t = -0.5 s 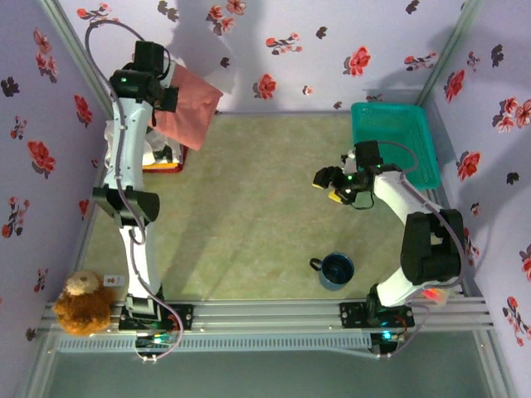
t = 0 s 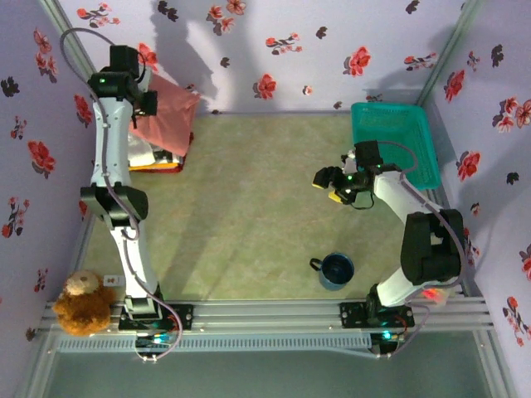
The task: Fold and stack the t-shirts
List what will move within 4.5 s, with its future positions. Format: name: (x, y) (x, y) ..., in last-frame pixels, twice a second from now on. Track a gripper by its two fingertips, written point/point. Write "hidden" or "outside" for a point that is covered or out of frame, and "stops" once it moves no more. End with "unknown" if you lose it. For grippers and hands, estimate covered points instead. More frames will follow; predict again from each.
folded salmon pink t-shirt: (163, 113) (155, 121) (148, 129) (144, 133) stops
robot's left gripper: (143, 108)/(144, 109) (136, 115)/(137, 115) (121, 125)/(123, 125) (122, 128)/(123, 128) (120, 133)/(122, 133) (89, 137)/(120, 136) (108, 133)/(142, 125) (152, 185)/(183, 187) (144, 194)/(174, 191) (143, 188)/(172, 185)
robot's right gripper: (315, 184)/(329, 195) (314, 184)/(329, 195) (312, 187)/(327, 197) (305, 188)/(322, 198) (302, 187)/(319, 196) (302, 183)/(320, 192) (310, 169)/(336, 177) (346, 180)/(376, 183) (364, 187)/(392, 195) (358, 185)/(386, 191)

